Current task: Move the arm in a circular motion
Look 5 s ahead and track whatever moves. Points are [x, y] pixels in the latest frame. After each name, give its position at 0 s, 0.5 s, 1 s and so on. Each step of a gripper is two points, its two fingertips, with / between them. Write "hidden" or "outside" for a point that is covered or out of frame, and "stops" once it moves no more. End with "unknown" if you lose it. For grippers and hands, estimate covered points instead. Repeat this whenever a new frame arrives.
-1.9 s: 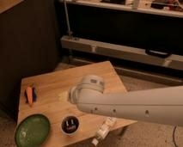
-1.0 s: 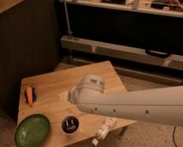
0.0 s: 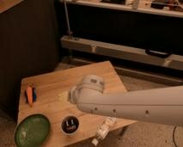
robot's right gripper: [61, 97]/[83, 95] [56, 94]/[78, 89] [48, 79]/[67, 73] [51, 71]/[69, 65] [63, 69]/[80, 66] [81, 71]/[98, 70] [98, 74]/[116, 77] [113, 79]/[134, 83] [109, 89]/[131, 91] [83, 98]/[105, 95] [52, 102]/[75, 93]

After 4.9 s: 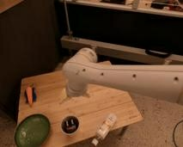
robot's right gripper: [57, 102]/[80, 95] [38, 95]/[60, 85] [38, 81]/[58, 73] [52, 68]/[70, 63] [70, 64]/[87, 61] [89, 67]/[106, 67] [104, 74]/[122, 75] [109, 87]/[130, 90] [93, 95]/[115, 94] [60, 105]/[83, 95] [36, 100]/[59, 86]

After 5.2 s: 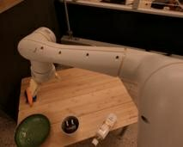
robot's right gripper: [36, 94]/[57, 81] [46, 79]/[64, 68] [61, 68]/[78, 61] [82, 65]/[99, 62] [98, 71]/[116, 70] [107, 86]/[127, 88] [95, 98]/[117, 98] [66, 105]/[91, 97] [44, 98]/[67, 86] [40, 79]/[60, 69] [53, 69]/[71, 61]

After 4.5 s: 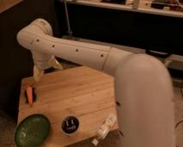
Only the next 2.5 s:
robot's right gripper: [40, 79]/[60, 69] [53, 69]/[71, 61] [63, 68]/[81, 62] [71, 69]/[90, 65] [79, 71]/[97, 68] [86, 73]/[105, 71]

